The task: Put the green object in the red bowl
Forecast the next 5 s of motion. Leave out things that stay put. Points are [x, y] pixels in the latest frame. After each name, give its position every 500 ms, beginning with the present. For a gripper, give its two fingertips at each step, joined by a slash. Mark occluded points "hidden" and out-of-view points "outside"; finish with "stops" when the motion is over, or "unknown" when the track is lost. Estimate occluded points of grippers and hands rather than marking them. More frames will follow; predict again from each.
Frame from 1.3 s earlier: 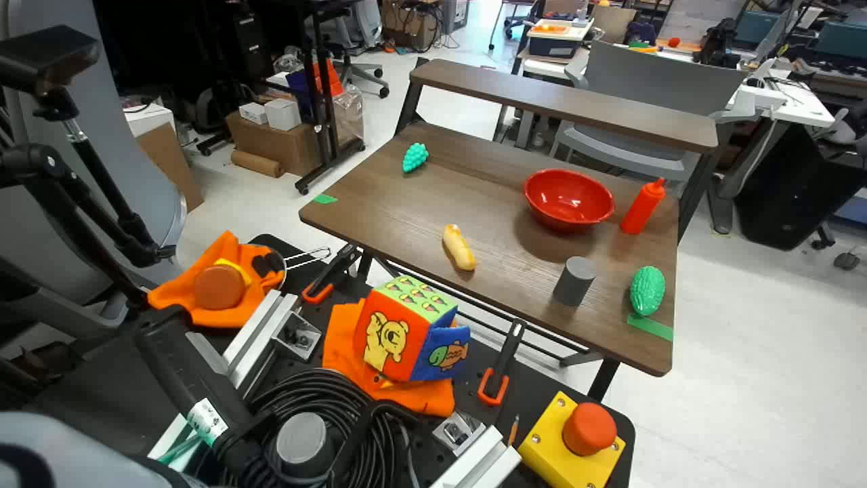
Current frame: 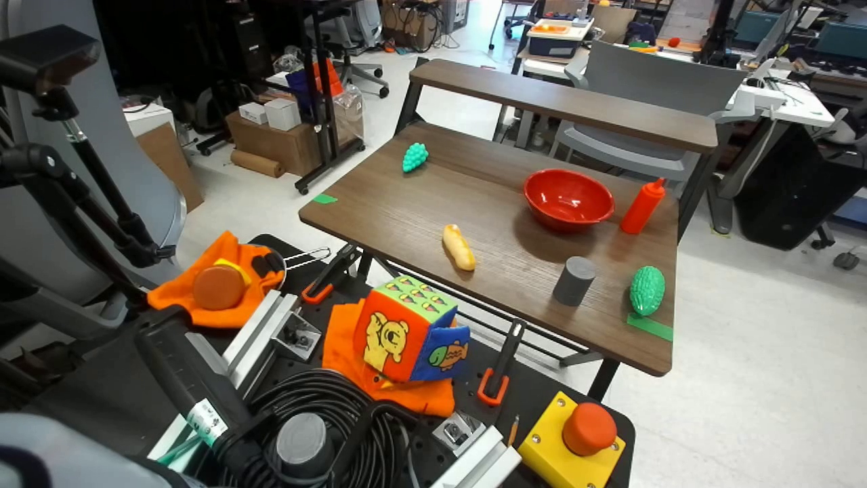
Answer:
green bumpy toy gourd: [648, 290] [648, 290] [648, 290] [648, 290] [648, 290] [649, 263] [651, 236] [623, 188] [588, 169] [573, 186] [570, 201]
gripper: outside/[728, 29] [789, 156]/[684, 149] [731, 220]/[653, 207] [704, 265]/[635, 247] [682, 290]/[619, 269] [661, 302]/[620, 286] [668, 271]/[638, 261] [638, 181]/[609, 175] [592, 171]/[566, 169] [585, 197]/[560, 196] [586, 204]/[556, 203]

